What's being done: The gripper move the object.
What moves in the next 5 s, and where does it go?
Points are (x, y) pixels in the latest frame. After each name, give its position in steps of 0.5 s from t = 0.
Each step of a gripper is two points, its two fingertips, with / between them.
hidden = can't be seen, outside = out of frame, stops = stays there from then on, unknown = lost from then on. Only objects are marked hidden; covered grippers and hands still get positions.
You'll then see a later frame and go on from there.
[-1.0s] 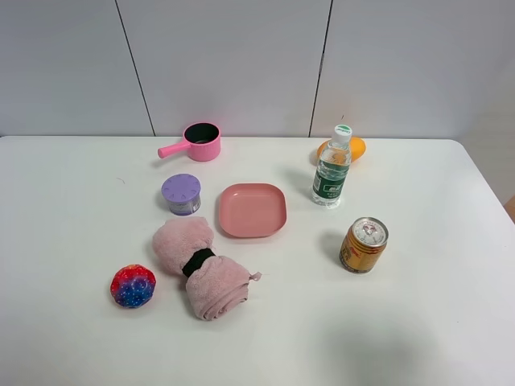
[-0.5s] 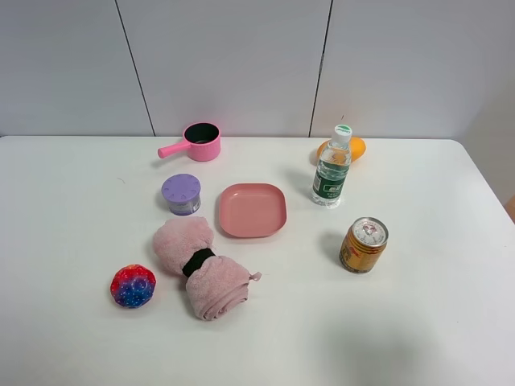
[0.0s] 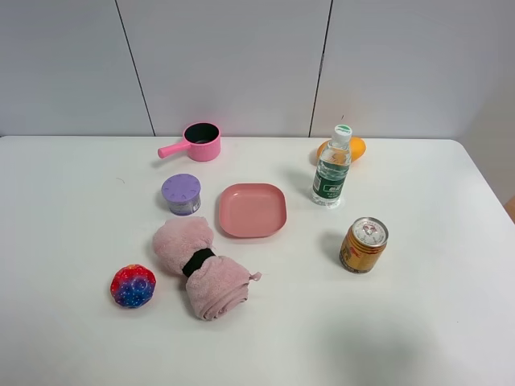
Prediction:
black robot gripper: outside outside outside (65, 229)/(70, 216) (92, 242)/(98, 229) (123, 259)/(132, 247) (130, 277)/(141, 265) (135, 293)/(150, 278) (136, 299)/(153, 280) (139, 302)/(152, 281) (139, 292)/(149, 271)

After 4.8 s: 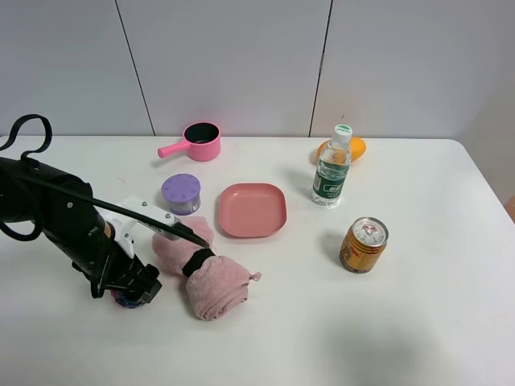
multicolored dimpled ball: (132, 286) (128, 266) (156, 224) (190, 188) (221, 193) (252, 198) (259, 204) (269, 198) (254, 214) (250, 216) (251, 217)
black robot gripper: (139, 303)/(150, 282) (138, 280)/(147, 258) (164, 236)/(173, 214) (197, 199)/(207, 177) (231, 205)/(237, 184) (265, 212)/(268, 192) (272, 221)/(275, 200) (267, 217)/(273, 200) (221, 146)/(233, 135) outside outside

